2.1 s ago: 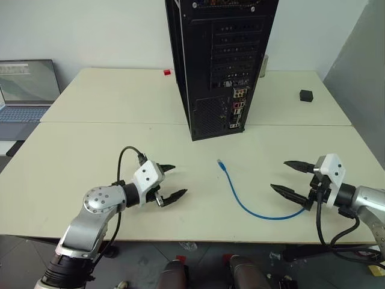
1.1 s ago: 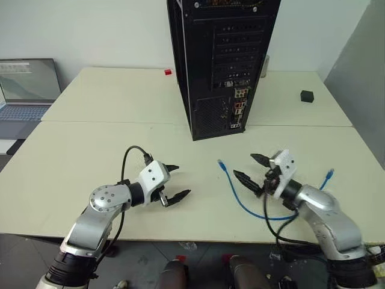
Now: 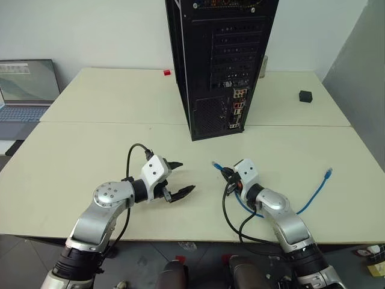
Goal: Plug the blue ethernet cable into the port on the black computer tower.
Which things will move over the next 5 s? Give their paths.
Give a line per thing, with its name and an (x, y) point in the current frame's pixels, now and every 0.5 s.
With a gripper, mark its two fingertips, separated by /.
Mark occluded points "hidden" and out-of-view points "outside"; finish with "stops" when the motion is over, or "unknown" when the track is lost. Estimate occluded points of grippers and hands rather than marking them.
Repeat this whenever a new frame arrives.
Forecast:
blue ethernet cable: (274, 198) (277, 202) (276, 210) (276, 210) (276, 210) (277, 206) (277, 204) (277, 204) (277, 204) (278, 202) (276, 198)
left gripper: (183, 164)/(196, 186) (195, 171)/(202, 196) (192, 173)/(195, 199) (182, 189)/(183, 218) (182, 189)/(183, 218) (187, 186)/(189, 215) (197, 190)/(197, 212) (203, 195)/(203, 205) (204, 195)/(204, 200) (205, 190)/(205, 196) (205, 181)/(204, 187)
right gripper: (224, 167)/(221, 170) (214, 179)/(213, 182) (212, 182)/(212, 187) (213, 190)/(211, 210) (208, 195)/(207, 209) (209, 196)/(209, 201) (208, 195)/(208, 199) (208, 195)/(208, 199) (209, 195)/(209, 205) (221, 180)/(221, 191) (211, 178)/(207, 189)

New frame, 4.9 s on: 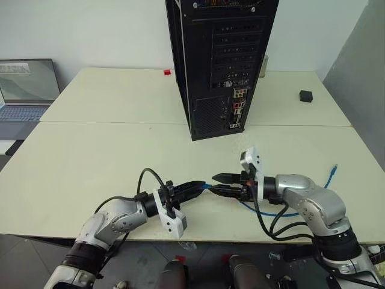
blue ethernet cable: (276, 198) (276, 196) (276, 196) (276, 197) (281, 191) (285, 168) (289, 162) (287, 162) stops
left gripper: (206, 182)/(205, 188) (205, 178)/(203, 184) (204, 178)/(203, 184) (205, 179)/(206, 188) (196, 151)/(206, 177) (194, 135)/(223, 148) (187, 125)/(217, 135) stops
right gripper: (212, 178)/(208, 188) (207, 179)/(203, 190) (205, 180)/(203, 185) (207, 182)/(205, 187) (224, 160)/(222, 164) (239, 119)/(237, 123) (244, 111)/(242, 114) (243, 110)/(240, 114) (241, 110)/(239, 113) (242, 109)/(239, 113) (239, 111)/(237, 115)

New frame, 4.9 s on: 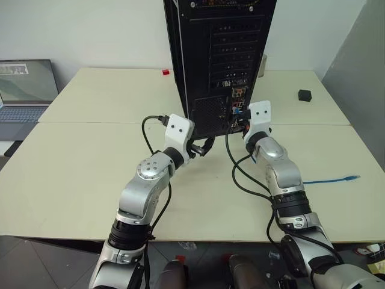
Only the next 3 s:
blue ethernet cable: (285, 161) (285, 161) (285, 160) (284, 160) (278, 158) (271, 155) (276, 157)
right gripper: (239, 111)/(236, 115) (239, 110)/(237, 113) (240, 108)/(238, 112) (239, 107)/(237, 111) (233, 106)/(231, 109) (227, 104)/(224, 108) (233, 106)/(229, 110)

